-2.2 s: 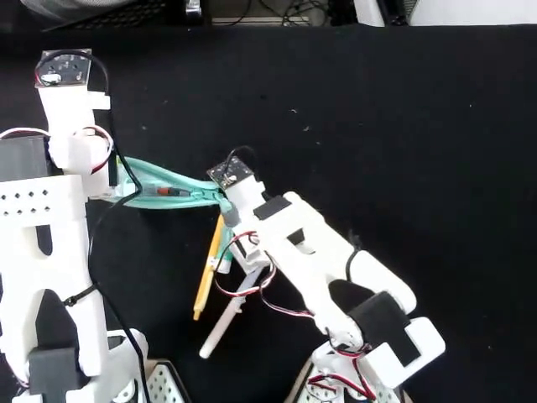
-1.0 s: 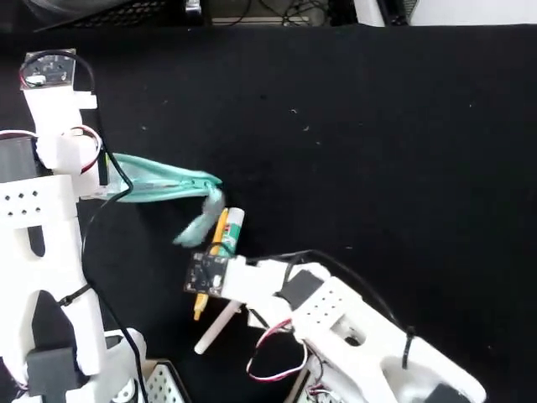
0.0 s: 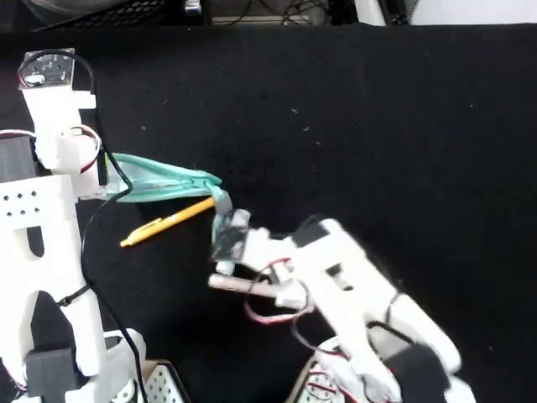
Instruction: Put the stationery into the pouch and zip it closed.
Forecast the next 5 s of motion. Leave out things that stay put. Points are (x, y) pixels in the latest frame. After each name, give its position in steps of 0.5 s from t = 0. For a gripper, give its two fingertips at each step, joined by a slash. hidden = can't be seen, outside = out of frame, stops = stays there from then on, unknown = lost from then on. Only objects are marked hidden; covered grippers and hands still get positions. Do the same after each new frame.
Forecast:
pale pink pen: (262, 290) (307, 237) (342, 232) (327, 233) (321, 236) (318, 237) hidden hidden (246, 170) (219, 176) (185, 184)
green and white glue stick: (232, 242) (238, 222) (238, 222) (238, 222) (238, 222) (238, 222) (238, 222) (238, 222) (238, 222) hidden hidden
right gripper: (270, 296)/(274, 286) (313, 247)/(320, 238) (341, 239)/(350, 233) (320, 228)/(328, 222) (311, 227)/(321, 220) (300, 224)/(320, 212) (297, 214)/(308, 205) (282, 190)/(293, 180) (235, 160)/(250, 142) (199, 166)/(220, 136) (165, 181)/(193, 137)

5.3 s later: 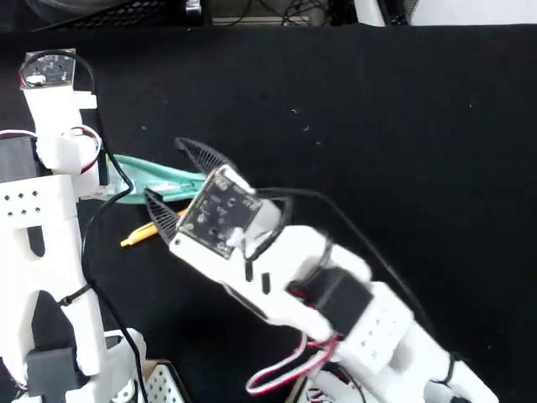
teal mesh zipper pouch: (154, 181) (149, 181) (145, 179) (140, 178) stops
green and white glue stick: hidden (238, 222) (238, 222) (238, 222) (242, 223) (265, 225) (299, 229) (311, 235) (310, 233) (317, 223) (212, 186)
left gripper: (100, 188)/(102, 178) (94, 188)/(96, 178) (90, 187)/(91, 177) (86, 186)/(87, 176) stops
right gripper: (145, 190)/(176, 139) (252, 167)/(293, 144) (244, 183)/(282, 167) (236, 199)/(272, 189) (233, 213)/(263, 208) (252, 216)/(269, 210) (284, 218)/(299, 209) (295, 223)/(309, 213) (294, 222)/(308, 212) (294, 207)/(310, 196) (183, 182)/(201, 156)

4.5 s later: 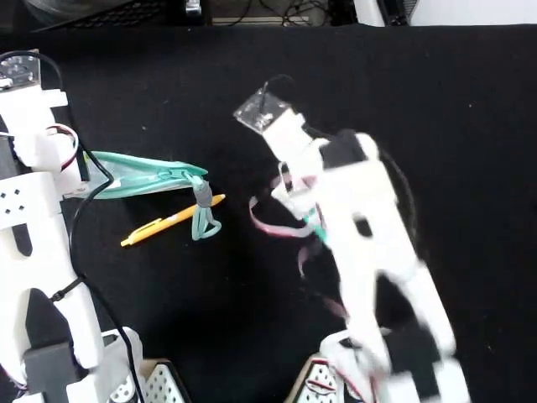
teal mesh zipper pouch: (137, 176) (137, 176) (151, 181) (150, 180) (151, 181) (133, 177) (129, 173) (105, 180) (82, 186) (64, 186) (59, 183)
green and white glue stick: (317, 223) (212, 186) (141, 181) (153, 173) (158, 183) (134, 181) hidden (97, 187) (78, 191) hidden hidden
left gripper: (82, 186)/(83, 175) (82, 186)/(83, 176) (96, 190)/(98, 180) (96, 190)/(98, 180) (96, 190)/(98, 180) (76, 185)/(76, 175) (72, 183)/(72, 173) (54, 188)/(53, 178) (32, 194)/(30, 184) (15, 197)/(13, 187) (11, 197)/(8, 187)
right gripper: (294, 207)/(310, 196) (183, 182)/(201, 156) (116, 186)/(134, 157) (129, 174)/(143, 149) (145, 200)/(174, 147) (279, 164)/(326, 140) (233, 225)/(262, 198) (211, 227)/(229, 198) (196, 226)/(208, 196) (194, 220)/(200, 199) (195, 216)/(198, 203)

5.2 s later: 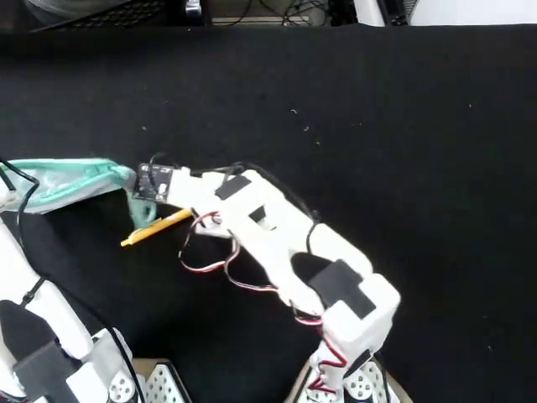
teal mesh zipper pouch: (59, 182) (62, 181) (64, 181) (67, 180) (67, 180) (71, 178) (155, 185) (192, 185) (189, 174) stops
green and white glue stick: hidden hidden hidden hidden hidden hidden (153, 180) (178, 182) hidden hidden hidden
yellow pen: (173, 221) (210, 219) (248, 216) (285, 214) hidden (294, 224) hidden (278, 137) (218, 160) (192, 148) (189, 160)
left gripper: (11, 197)/(8, 187) (14, 196)/(11, 186) (16, 196)/(14, 186) (19, 195)/(17, 185) (19, 195)/(17, 185) (23, 193)/(20, 183) (104, 181)/(106, 171) (140, 174)/(144, 164) (135, 164)/(138, 154) stops
right gripper: (196, 215)/(198, 204) (228, 218)/(232, 208) (260, 221)/(265, 211) (293, 224)/(299, 215) (250, 216)/(256, 207) (257, 212)/(263, 204) (267, 176)/(276, 168) (260, 127)/(277, 114) (192, 151)/(211, 128) (166, 140)/(185, 118) (164, 154)/(182, 133)

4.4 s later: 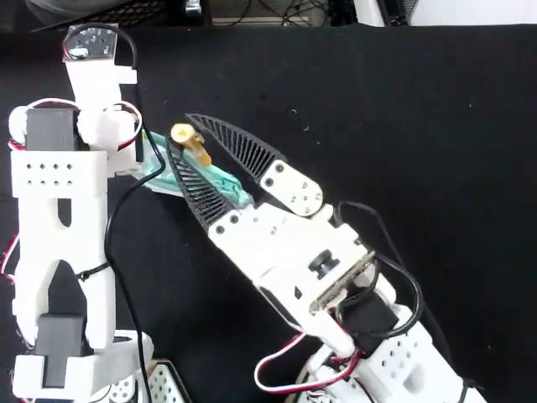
yellow pen: (193, 145) (190, 157) (187, 169) (186, 180) (185, 172) (166, 154) (166, 154) (165, 153) (164, 154) (185, 154) (190, 164)
right gripper: (166, 138)/(185, 115) (164, 151)/(182, 130) (162, 165)/(179, 144) (161, 177)/(179, 156) (172, 175)/(186, 154) (149, 149)/(159, 136) (147, 153)/(162, 131) (145, 157)/(165, 126) (146, 154)/(157, 136) (170, 153)/(186, 139) (177, 164)/(196, 151)

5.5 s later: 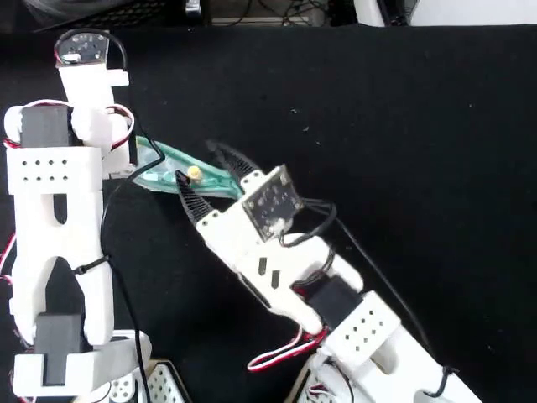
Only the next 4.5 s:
yellow pen: (195, 175) (199, 173) (181, 168) hidden hidden hidden hidden hidden hidden hidden
right gripper: (177, 171)/(207, 141) (184, 171)/(197, 157) (171, 165)/(185, 151) (166, 169)/(190, 142) (190, 182)/(223, 144) (224, 193)/(255, 157) (234, 185)/(250, 166) (241, 170)/(248, 162) (229, 151)/(235, 142) (229, 154)/(243, 129)

